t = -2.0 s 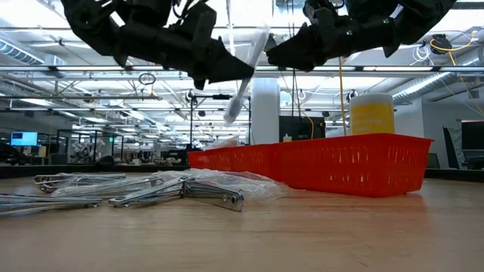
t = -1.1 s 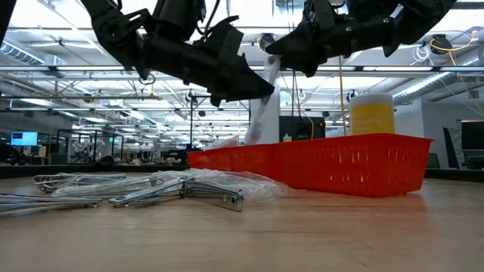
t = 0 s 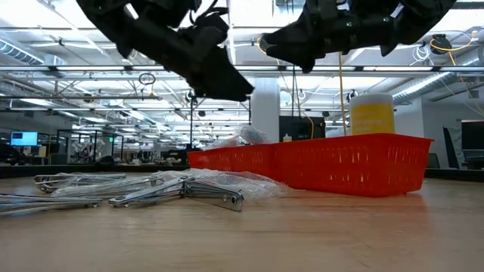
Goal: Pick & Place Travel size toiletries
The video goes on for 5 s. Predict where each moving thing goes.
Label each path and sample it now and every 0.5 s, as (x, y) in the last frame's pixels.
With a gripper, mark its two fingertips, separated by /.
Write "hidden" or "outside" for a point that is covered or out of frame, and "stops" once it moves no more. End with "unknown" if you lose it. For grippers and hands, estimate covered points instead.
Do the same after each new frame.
wrapped green toothbrush: (161, 181) (161, 181) (161, 181) (147, 179) (163, 127) (195, 110) (232, 124) (246, 132) (244, 135) (238, 140) (231, 147)
wrapped blue toothbrush: (242, 181) (242, 181) (242, 181) (258, 181) (262, 181) stops
robot's left gripper: (248, 96)/(253, 89) (173, 148)/(163, 145) (169, 180)/(160, 183) (141, 193)/(140, 194) (150, 139)/(150, 139) (214, 88)/(214, 88) (251, 123)/(251, 123) (253, 120)/(253, 120) (244, 99)/(244, 99) (217, 122)/(218, 122) (210, 106)/(211, 106)
robot's right gripper: (268, 40)/(267, 50) (269, 46)/(267, 56) (270, 49)/(268, 58) (270, 50)/(268, 59) (271, 52)/(268, 60) (269, 46)/(267, 55) (269, 46)/(267, 55) (269, 47)/(267, 55) (271, 51)/(268, 60) (273, 73)/(273, 77) (250, 120)/(252, 118)

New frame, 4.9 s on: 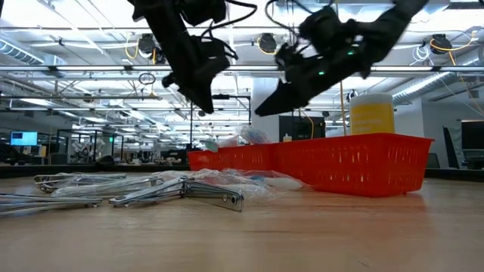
wrapped grey-white toothbrush: (261, 144) (263, 143) (278, 141) stops
wrapped green toothbrush: (231, 147) (232, 147) (233, 147) (231, 147) (224, 145) (230, 119) (274, 116) (292, 139) hidden hidden hidden
red plastic basket: (354, 165) (356, 165) (373, 165) stops
red plastic basket: (275, 162) (277, 162) (287, 162) stops
robot's left gripper: (213, 112)/(213, 112) (185, 82)/(185, 82) (177, 77)/(178, 77) (177, 77)/(178, 77) (177, 77)/(178, 77) (177, 77)/(178, 78) (176, 78)/(177, 78) (176, 78)/(177, 78) (176, 82)/(177, 82) (180, 119)/(179, 119) (182, 151)/(180, 150)
robot's right gripper: (259, 112)/(260, 112) (240, 153)/(240, 148) (237, 157)/(235, 152) (234, 161)/(233, 159) (228, 157)/(228, 157) (224, 133)/(224, 133) (278, 124)/(278, 124) (285, 144)/(283, 144) (277, 119)/(270, 117) (272, 67)/(263, 71) (270, 66)/(262, 70)

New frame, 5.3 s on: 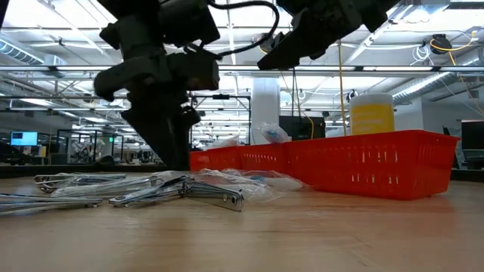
wrapped red toothbrush: (221, 185) (222, 185) (244, 181) (215, 124) (211, 107) (212, 104) (217, 96) (247, 96) (263, 102) (276, 110) (280, 121)
wrapped blue toothbrush: (262, 181) (262, 181) (261, 180) (248, 179) stops
robot's left gripper: (186, 166)/(174, 164) (185, 184)/(165, 190) (173, 189)/(168, 190) (159, 126)/(155, 126) (167, 110)/(165, 111) (164, 107)/(162, 108) (167, 104)/(164, 105) (175, 44)/(171, 40) (165, 23)/(162, 18) (166, 28)/(164, 23) (166, 28)/(163, 24)
robot's right gripper: (270, 65)/(262, 70) (270, 66)/(263, 71) (271, 67)/(264, 72) (261, 67)/(256, 71) (231, 96)/(230, 97) (229, 118)/(229, 114) (231, 113)/(231, 113) (269, 99)/(269, 99) (290, 111)/(290, 111) (302, 108)/(301, 109) (296, 123)/(293, 122)

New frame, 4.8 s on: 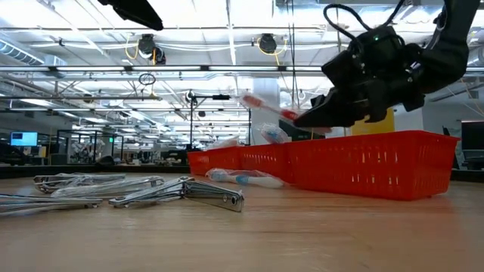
wrapped red toothbrush: (284, 114) (275, 132) (268, 146) stops
robot's left gripper: (166, 28)/(163, 24) (166, 28)/(163, 24) (190, 77)/(188, 75) (219, 147)/(219, 150) (221, 178)/(220, 181) (174, 193)/(167, 193) (223, 157)/(222, 160) (226, 166)/(225, 167) (217, 175)/(215, 176) (170, 184)/(164, 185) (242, 144)/(239, 146)
robot's right gripper: (298, 123)/(297, 123) (295, 118)/(290, 117) (286, 79)/(283, 81) stops

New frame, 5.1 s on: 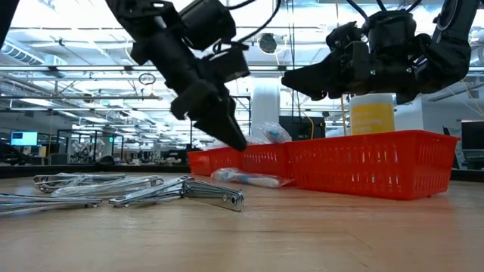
wrapped blue toothbrush: (249, 178) (249, 178) (242, 180) (175, 178) (108, 178) (108, 178) (105, 178) (123, 163) (170, 125) (217, 88) (251, 73)
red plastic basket: (373, 165) (374, 165) (384, 165) (390, 165) stops
robot's left gripper: (247, 145)/(245, 147) (252, 154)/(251, 155) (247, 184)/(245, 186) (171, 195)/(163, 193) (140, 129)/(133, 128) (109, 157)/(106, 160) (96, 172)/(87, 175) (86, 190)/(82, 191) (179, 120)/(179, 120) (243, 63)/(243, 63) (250, 71)/(250, 71)
robot's right gripper: (287, 78)/(283, 81) (287, 77)/(283, 81) (287, 78)/(283, 81) (287, 77)/(283, 81) (287, 77)/(283, 80) (287, 77)/(283, 81) (287, 78)/(283, 81) (287, 78)/(283, 81) (286, 79)/(282, 84) (269, 39)/(265, 45) (261, 45)/(260, 47)

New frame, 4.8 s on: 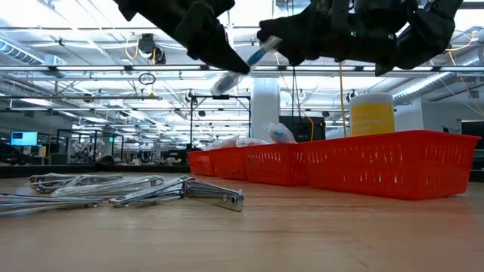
wrapped grey-white toothbrush: (287, 141) (293, 141) (299, 141) (302, 141) stops
wrapped red toothbrush: (275, 148) (280, 148) (286, 149) (289, 148) stops
wrapped blue toothbrush: (246, 66) (259, 83) (273, 101) (291, 108) (312, 109) (333, 109) (318, 124) (289, 142) stops
red plastic basket: (293, 163) (298, 163) (303, 163) (305, 163) stops
robot's left gripper: (249, 70)/(249, 70) (249, 72)/(249, 72) (228, 63)/(230, 58) (198, 85)/(200, 82) (198, 85)/(201, 83) (195, 93)/(197, 93) (195, 97)/(197, 97) (193, 93)/(195, 93) (172, 36)/(171, 28) (147, 36)/(144, 26) (148, 35)/(145, 26)
robot's right gripper: (263, 32)/(259, 38) (261, 53)/(261, 53) (280, 95)/(280, 95) (304, 59)/(304, 59) (320, 81)/(320, 81) (326, 93)/(326, 93) (316, 101)/(309, 101) (312, 63)/(301, 69) outside/(325, 4) (343, 15)/(339, 27) (342, 12)/(338, 24)

